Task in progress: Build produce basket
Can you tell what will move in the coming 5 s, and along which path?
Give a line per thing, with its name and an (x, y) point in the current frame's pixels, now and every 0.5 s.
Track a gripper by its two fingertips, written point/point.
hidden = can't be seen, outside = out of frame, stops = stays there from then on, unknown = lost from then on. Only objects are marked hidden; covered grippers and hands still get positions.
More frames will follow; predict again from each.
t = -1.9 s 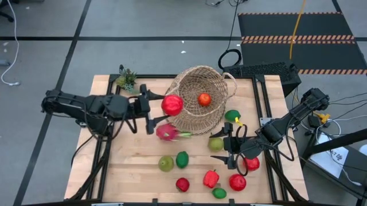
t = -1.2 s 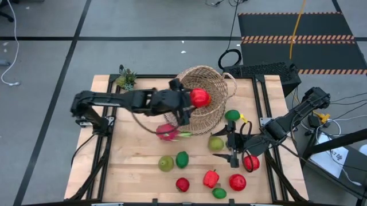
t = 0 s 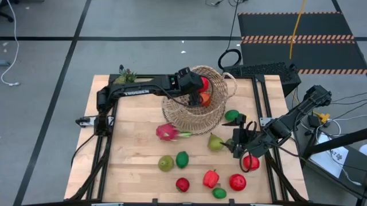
red apple: (201, 85) (198, 89) (196, 101) (195, 101) (192, 101) (188, 101) stops
robot's left gripper: (194, 79)/(198, 92) (192, 85)/(195, 97) (192, 87)/(195, 99) (192, 87)/(195, 101) (192, 87)/(196, 101) (194, 84)/(198, 100) (186, 96)/(189, 113) (186, 119)/(187, 127) (172, 118)/(173, 125) (153, 111)/(153, 118) (151, 119)/(151, 126)
robot's right gripper: (220, 141)/(222, 125) (220, 141)/(222, 124) (220, 141)/(222, 124) (220, 141)/(222, 124) (220, 141)/(222, 124) (219, 141)/(222, 125) (218, 141)/(222, 125) (215, 151)/(217, 136) (211, 158)/(212, 143) (209, 173)/(210, 157) (209, 187)/(210, 172)

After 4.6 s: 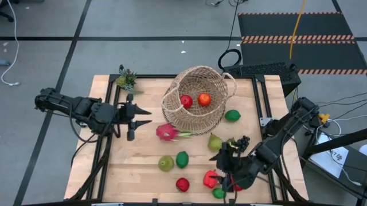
red apple: (237, 182) (237, 182) (237, 182) (238, 182) (238, 182) (239, 183) (237, 181) (229, 176) (222, 172) (215, 163) (210, 148)
robot's left gripper: (152, 114)/(152, 121) (151, 119)/(151, 126) (152, 119)/(152, 126) (152, 119)/(152, 126) (153, 119)/(152, 126) (157, 121)/(156, 128) stops
robot's right gripper: (209, 177)/(209, 161) (210, 188)/(211, 173) (220, 191)/(220, 176) (230, 193)/(232, 178) (232, 189)/(234, 172) (235, 189)/(239, 173) (238, 191)/(242, 177) (235, 192)/(239, 178) (223, 183)/(226, 169) (208, 170)/(209, 153) (203, 149)/(206, 129)

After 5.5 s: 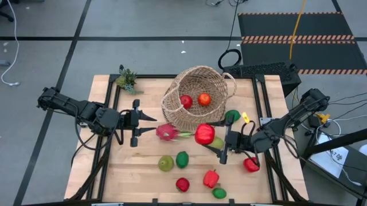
red apple: (205, 134) (208, 135) (210, 132) (206, 111) (201, 94) (199, 89) (198, 93) (198, 97) (197, 99) (196, 101) (196, 101)
robot's right gripper: (202, 143)/(206, 124) (206, 140)/(210, 123) (208, 143)/(210, 125) (200, 120)/(207, 102) (197, 96)/(207, 83) (193, 94)/(204, 83) (194, 99)/(204, 88) (193, 102)/(202, 90) (192, 104)/(201, 91) stops

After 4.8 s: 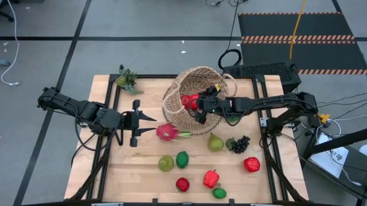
red apple: (196, 102) (198, 101) (200, 100) (201, 99) (199, 98) (198, 98) (199, 104) (199, 109) stops
robot's left gripper: (157, 121)/(156, 128) (158, 109)/(159, 116) (165, 102)/(167, 109) (177, 97)/(179, 106) (185, 96)/(187, 104) (196, 98)/(196, 101) (193, 98)/(193, 99) (183, 98)/(183, 99) (176, 103)/(177, 104) (174, 108)/(174, 109) (170, 129)/(170, 130)
robot's right gripper: (192, 108)/(198, 94) (195, 106)/(201, 91) (197, 105)/(202, 90) (198, 105)/(202, 89) (198, 106)/(201, 90) (195, 104)/(198, 88) (196, 105)/(199, 89) (199, 115)/(203, 97) (209, 141)/(213, 125) (218, 153)/(223, 138) (206, 159)/(211, 142)

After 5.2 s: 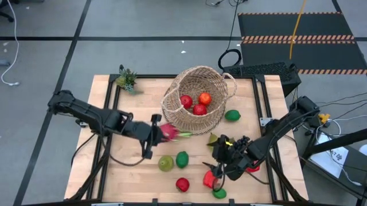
green pear: (166, 163) (166, 163) (166, 163) (166, 163) (166, 163) (166, 163) (166, 163) (166, 164) (166, 165) (162, 154) (156, 140)
robot's left gripper: (169, 139)/(168, 140) (168, 149)/(167, 151) (161, 159)/(160, 161) (162, 158)/(159, 169) (162, 159)/(159, 167) (162, 159)/(160, 165) (163, 161)/(161, 167) (165, 162)/(163, 167) (164, 164)/(164, 165) (159, 153)/(159, 154) (147, 136)/(147, 136)
robot's right gripper: (202, 162)/(207, 145) (196, 169)/(201, 153) (195, 168)/(201, 153) (195, 165)/(200, 150) (195, 165)/(200, 150) (195, 165)/(200, 150) (195, 165)/(200, 150) (195, 165)/(200, 150) (195, 165)/(200, 150) (193, 164)/(196, 148) (194, 163)/(197, 146)

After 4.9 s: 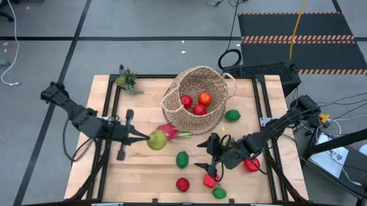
green pear: (157, 140) (151, 140) (151, 141) (154, 141) (158, 142) (160, 144) (162, 146) (164, 148) (164, 147) (165, 143) (166, 139)
robot's left gripper: (150, 138)/(150, 139) (145, 139)/(145, 140) (143, 143)/(143, 144) (148, 145)/(147, 146) (151, 148)/(151, 149) (156, 154)/(156, 154) (157, 156)/(157, 156) (154, 160)/(154, 161) (154, 155)/(154, 156) (150, 152)/(149, 152) (152, 148)/(152, 149)

